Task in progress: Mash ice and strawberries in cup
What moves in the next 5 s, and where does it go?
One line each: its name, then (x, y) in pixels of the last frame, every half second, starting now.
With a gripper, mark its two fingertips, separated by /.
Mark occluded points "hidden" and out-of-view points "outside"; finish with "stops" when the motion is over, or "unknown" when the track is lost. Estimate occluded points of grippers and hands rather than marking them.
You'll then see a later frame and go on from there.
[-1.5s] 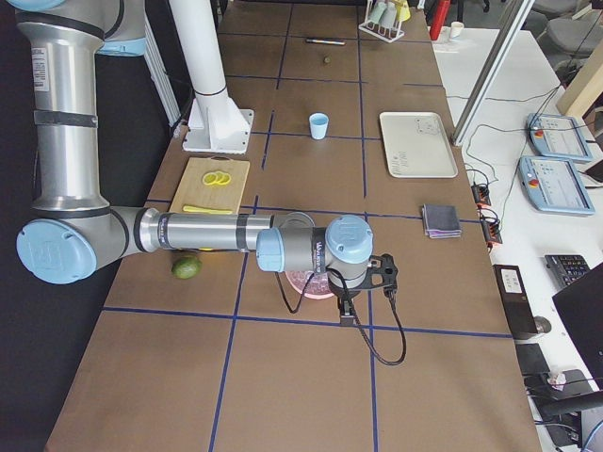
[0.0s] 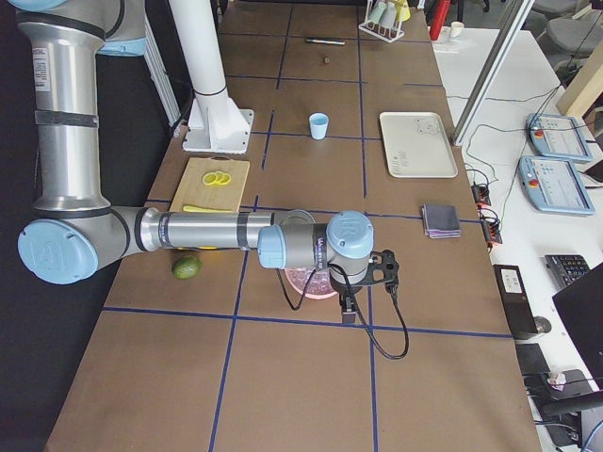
clear ice cube: (326, 284) (326, 284) (326, 284) (326, 284) (326, 284) (326, 284) (326, 284) (326, 284) (326, 284) (335, 262) (345, 238)
robot's right gripper: (344, 281)/(347, 315) (343, 261)/(344, 291) (340, 253)/(340, 280) (336, 255)/(335, 275) (332, 258)/(332, 277) (330, 263)/(329, 281) (327, 265)/(327, 282) (326, 267)/(325, 283) (325, 270)/(325, 286) (325, 273)/(325, 281) (330, 265)/(330, 271)

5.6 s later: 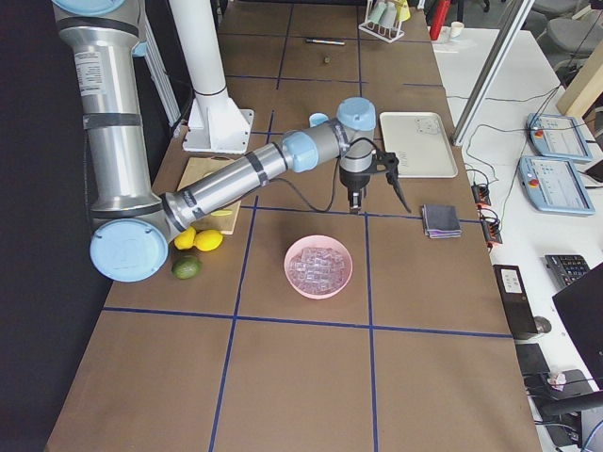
clear ice cube: (355, 212) (342, 173) (328, 134) (321, 115) (320, 116) hidden hidden hidden hidden hidden hidden
robot's right gripper: (353, 207)/(353, 213) (353, 144)/(353, 149) (332, 118)/(332, 121) (320, 112)/(320, 115) (320, 113)/(321, 116) (319, 111)/(319, 115) (318, 106)/(318, 117) (331, 100)/(330, 115) (345, 112)/(345, 131) (341, 156)/(342, 177) (325, 197)/(327, 220)

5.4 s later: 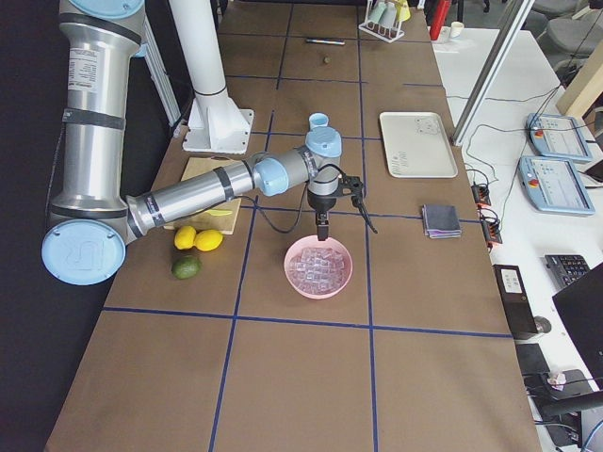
clear ice cube: (317, 279) (317, 279) (317, 279) (317, 279) (317, 279) (317, 279) (317, 279) (317, 278) (318, 277) (318, 274) (318, 259)
robot's right gripper: (320, 218)/(322, 241) (315, 233)/(317, 252) (310, 250)/(313, 269) (310, 261)/(312, 278) (311, 266)/(313, 282) (310, 265)/(312, 280) (309, 266)/(311, 280) (309, 269)/(311, 282) (310, 269)/(313, 282) (313, 268)/(314, 275) (314, 254)/(316, 261)

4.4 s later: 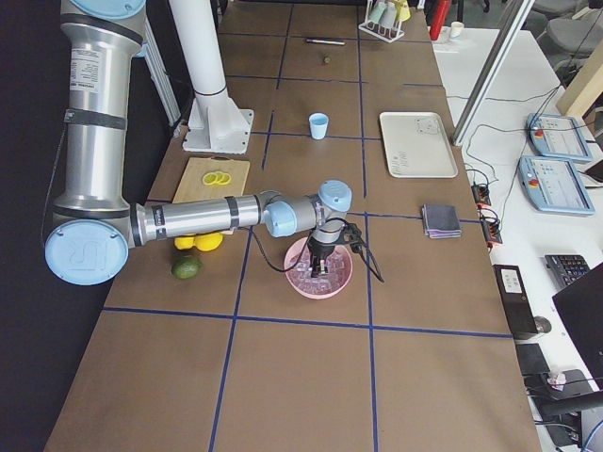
clear ice cube: (318, 276) (318, 261) (337, 221) (350, 152) (338, 134) (324, 119) (321, 115) (321, 116) (321, 117) hidden hidden
robot's right gripper: (312, 269)/(314, 276) (314, 256)/(315, 263) (336, 216)/(337, 222) (348, 146)/(348, 152) (331, 110)/(330, 114) (324, 111)/(322, 115) (320, 114)/(319, 117) (322, 113)/(321, 117) (322, 114)/(321, 118) (323, 112)/(321, 118) (327, 105)/(323, 118)

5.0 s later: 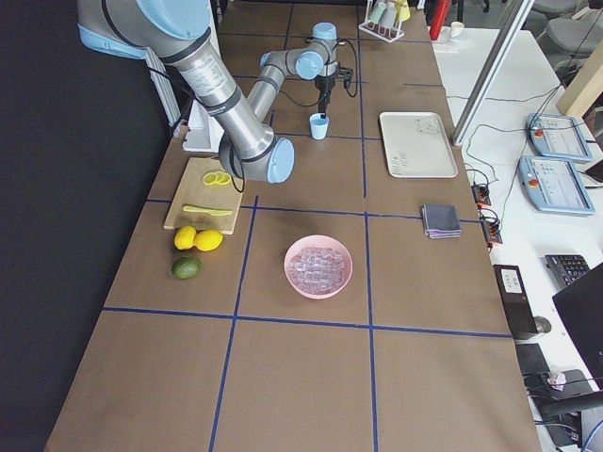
clear ice cube: (320, 270) (320, 270) (320, 270) (320, 270) (320, 270) (320, 270) (320, 270) (320, 270) (320, 270) (322, 262) (327, 240)
robot's right gripper: (327, 105)/(323, 118) (337, 114)/(335, 131) (338, 142)/(339, 162) (331, 185)/(335, 207) (329, 218)/(333, 242) (325, 238)/(327, 263) (323, 247)/(324, 270) (318, 251)/(320, 271) (316, 253)/(318, 270) (316, 256)/(317, 270) (318, 255)/(318, 261)

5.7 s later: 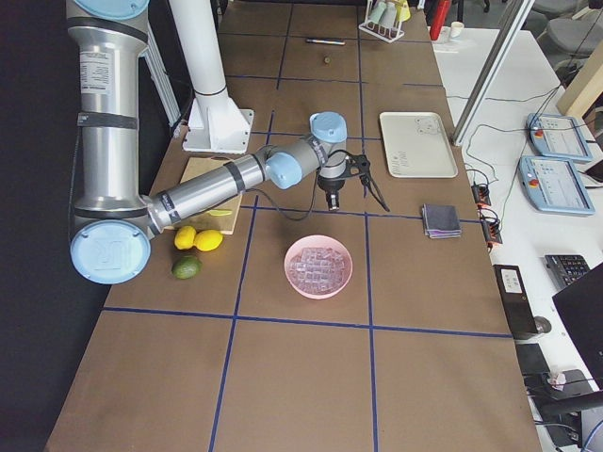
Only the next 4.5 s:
clear ice cube: (334, 209) (335, 155) (328, 133) (321, 119) (319, 118) (317, 116) hidden hidden hidden hidden
robot's left gripper: outside outside outside outside outside outside outside outside outside (332, 9)/(330, 15)
robot's right gripper: (331, 205)/(332, 211) (336, 148)/(336, 153) (326, 121)/(326, 125) (321, 117)/(321, 121) (319, 115)/(319, 119) (318, 113)/(317, 117) (318, 112)/(317, 117) (318, 107)/(317, 119) (322, 99)/(322, 115) (339, 97)/(338, 114)

